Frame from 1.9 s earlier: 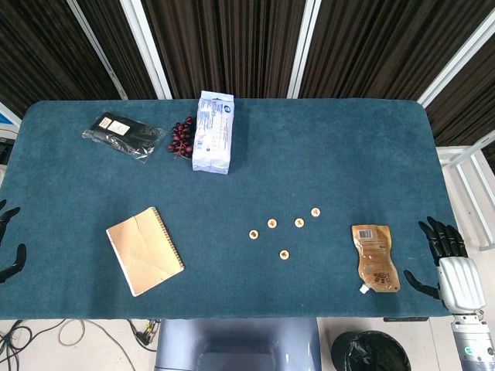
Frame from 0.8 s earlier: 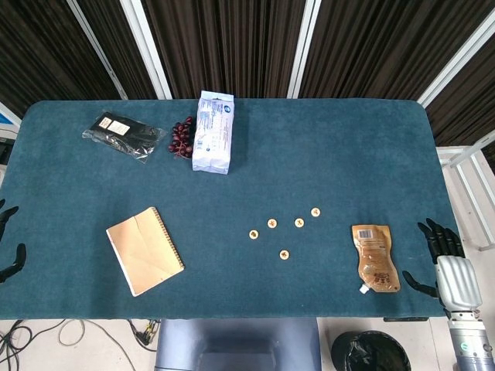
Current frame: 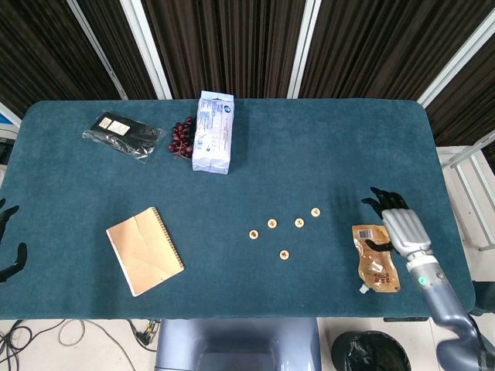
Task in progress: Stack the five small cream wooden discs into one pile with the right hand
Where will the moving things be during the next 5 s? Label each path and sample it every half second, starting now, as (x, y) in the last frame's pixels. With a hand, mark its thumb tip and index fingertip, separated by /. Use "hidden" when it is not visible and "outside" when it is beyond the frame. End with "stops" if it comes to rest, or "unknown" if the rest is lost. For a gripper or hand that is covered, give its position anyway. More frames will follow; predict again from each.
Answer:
cream wooden disc: (316, 212) (316, 212) (316, 212) (316, 212) (316, 212) (316, 212) (315, 213) (312, 214) (305, 219) stops
right robot hand: (367, 241)/(362, 201) (338, 224)/(332, 193) (328, 220)/(323, 196) (318, 221)/(315, 200) (315, 217)/(312, 202) (316, 217)/(315, 205) (316, 219)/(316, 209) (314, 220)/(313, 209) (307, 224)/(306, 214) (305, 226)/(303, 216) (304, 227)/(302, 217)

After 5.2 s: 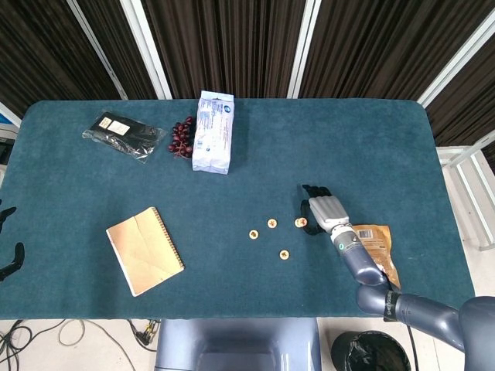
right robot hand: (304, 227)/(302, 217) (302, 227)/(301, 217) (302, 226)/(300, 216) (302, 227)/(300, 217) (302, 227)/(298, 214) (302, 231)/(294, 205) (301, 257)/(291, 232) (293, 264)/(283, 243) (287, 265)/(279, 247) stops

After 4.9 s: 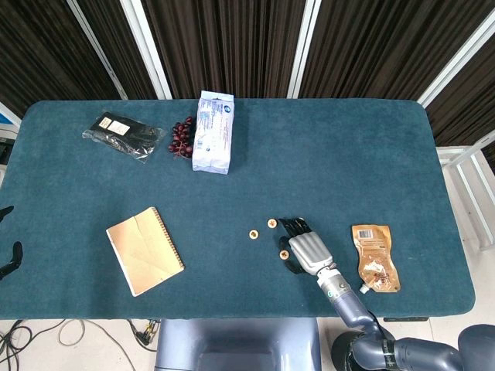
cream wooden disc: (284, 254) (284, 255) (284, 256) (283, 256) (287, 243) (297, 223) (301, 218) stops
right robot hand: (285, 261)/(281, 249) (286, 261)/(282, 250) (286, 261)/(283, 251) (286, 261)/(282, 251) (290, 249)/(286, 238) (299, 229)/(296, 218) (303, 224)/(301, 213) stops

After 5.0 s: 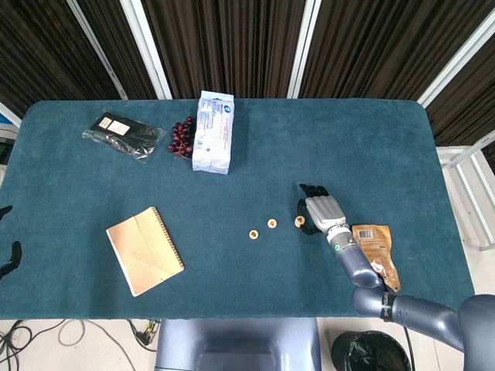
right robot hand: (302, 226)/(299, 215) (302, 226)/(300, 216) (302, 226)/(300, 216) (301, 225)/(299, 214) (300, 224)/(297, 210) (275, 229)/(268, 211) (275, 228)/(268, 210) (275, 230)/(271, 216) stops

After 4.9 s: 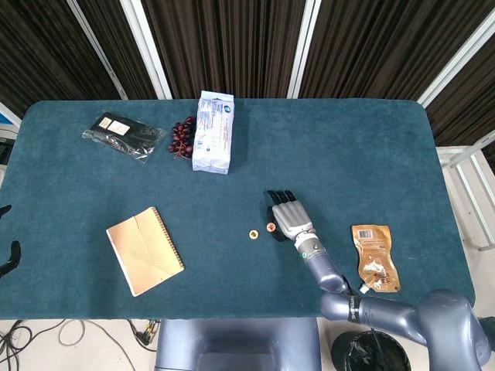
cream wooden disc: (271, 227) (273, 219) (292, 217) (302, 220) stops
right robot hand: (273, 233)/(270, 222) (275, 224)/(272, 213) (293, 223)/(291, 211) (303, 225)/(301, 214) (304, 226)/(302, 215) (303, 226)/(302, 215) (302, 226)/(301, 215) (302, 226)/(300, 216) (302, 226)/(301, 215) (301, 225)/(298, 213) (293, 223)/(286, 205)

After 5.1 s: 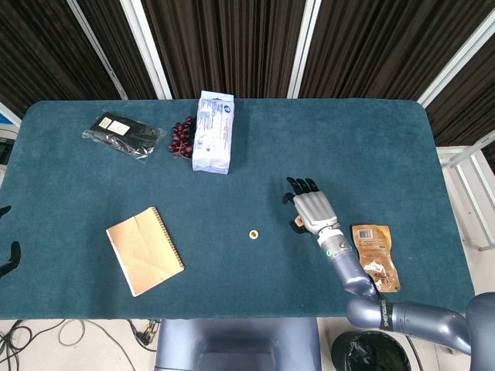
cream wooden disc: (254, 234) (254, 234) (254, 234) (254, 234) (254, 234) (254, 234) (254, 236) (266, 221) (298, 214) (306, 218) (303, 219)
right robot hand: (292, 223)/(284, 203) (258, 242)/(247, 223) (254, 243)/(244, 226) (254, 243)/(247, 229) (256, 240)/(251, 229) (256, 240)/(251, 230) (256, 241)/(251, 231) (268, 227)/(264, 216) (300, 220)/(297, 208) (308, 224)/(305, 213) (305, 225)/(302, 213)

